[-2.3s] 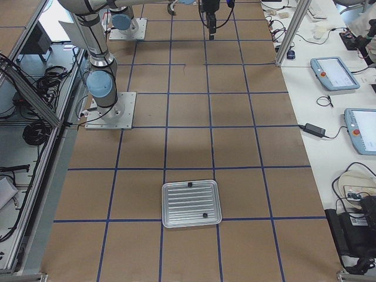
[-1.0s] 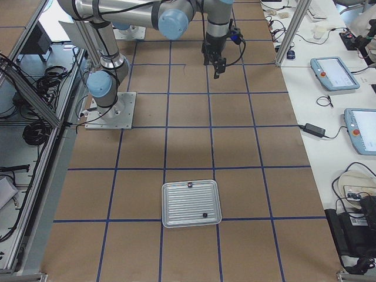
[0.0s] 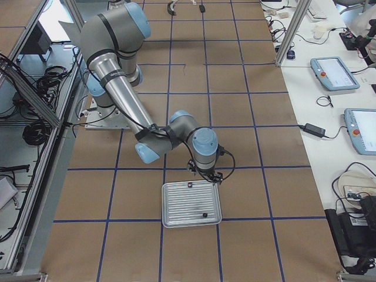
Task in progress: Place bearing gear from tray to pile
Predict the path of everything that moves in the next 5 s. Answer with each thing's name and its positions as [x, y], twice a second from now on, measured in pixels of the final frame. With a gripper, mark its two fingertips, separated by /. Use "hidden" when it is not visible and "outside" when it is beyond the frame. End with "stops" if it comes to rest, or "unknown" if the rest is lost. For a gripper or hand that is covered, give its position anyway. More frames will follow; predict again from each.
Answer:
small black bearing gear: [204, 215] hidden hidden hidden hidden hidden hidden hidden [203, 55] hidden hidden
robot's right gripper: [196, 172]/[213, 182] [199, 201]/[216, 210] [201, 209]/[215, 218] [198, 210]/[211, 218] [201, 214]/[205, 217] [200, 199]/[204, 202] [205, 124]/[209, 128] [205, 69]/[207, 72] [201, 48]/[201, 51] [197, 47]/[197, 50] [201, 46]/[202, 51]

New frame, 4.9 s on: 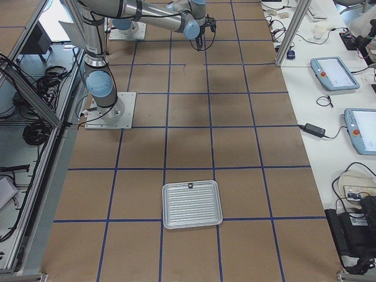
small black bearing gear: hidden hidden hidden [190, 52] [190, 52] [190, 52] [190, 52] [190, 52] [190, 52] [197, 44] [204, 35]
small black bearing gear: [190, 185] [190, 185] [190, 185] [190, 185] [190, 185] [190, 185] hidden hidden hidden hidden [200, 155]
robot's left gripper: outside outside outside/[198, 1] [195, 17]/[193, 25] [196, 31]/[194, 39] [195, 38]/[193, 47] [192, 42]/[189, 50] [191, 44]/[188, 52] [190, 48]/[189, 52] [194, 45]/[193, 48] [207, 21]/[206, 23]
robot's right gripper: [200, 47]/[200, 50] [215, 43]/[218, 54] [220, 81]/[230, 93] [203, 141]/[217, 152] [192, 177]/[210, 181] [182, 185]/[198, 188] [181, 186]/[196, 188] [182, 186]/[194, 188] [186, 188]/[192, 188] [192, 181]/[199, 182] [202, 140]/[209, 141]

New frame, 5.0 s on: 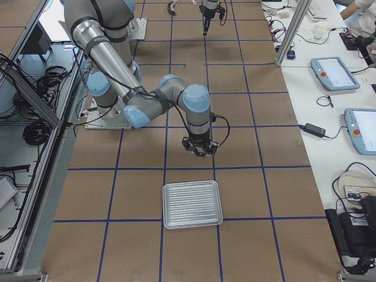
small black bearing gear: [200, 155] [201, 100] [201, 71] [200, 44] [200, 45] [201, 47] [202, 50] stops
robot's left gripper: [207, 19]/[207, 21] [197, 1]/[197, 2] outside [188, 2]/[188, 3] [190, 0]/[191, 4] outside/[200, 1] [207, 4]/[206, 11] [206, 21]/[206, 28] [202, 31]/[206, 38] [200, 40]/[206, 47] [200, 42]/[204, 50]
robot's right gripper: [203, 136]/[210, 137] [198, 98]/[204, 100] [197, 69]/[202, 71] [198, 42]/[200, 46] [199, 38]/[200, 42] [200, 33]/[203, 42] [206, 29]/[209, 40] [204, 35]/[207, 45] [205, 33]/[208, 44] [209, 33]/[210, 45] [207, 35]/[208, 47]

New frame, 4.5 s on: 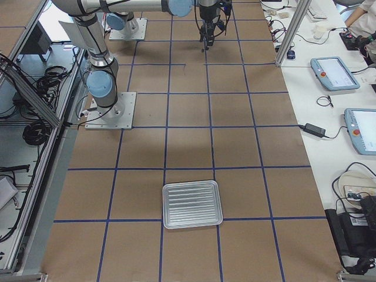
robot's left gripper: [200, 40]/[206, 47] [200, 42]/[204, 50] [201, 46]/[202, 48] [207, 33]/[207, 34] [199, 9]/[199, 10] [189, 2]/[189, 3] [187, 2]/[187, 3] [187, 4]/[187, 5] [189, 1]/[189, 6] [190, 0]/[191, 6] outside/[197, 1]

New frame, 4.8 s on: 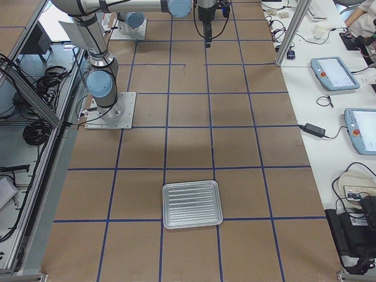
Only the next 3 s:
robot's left gripper: outside/[193, 5] outside outside outside outside stops

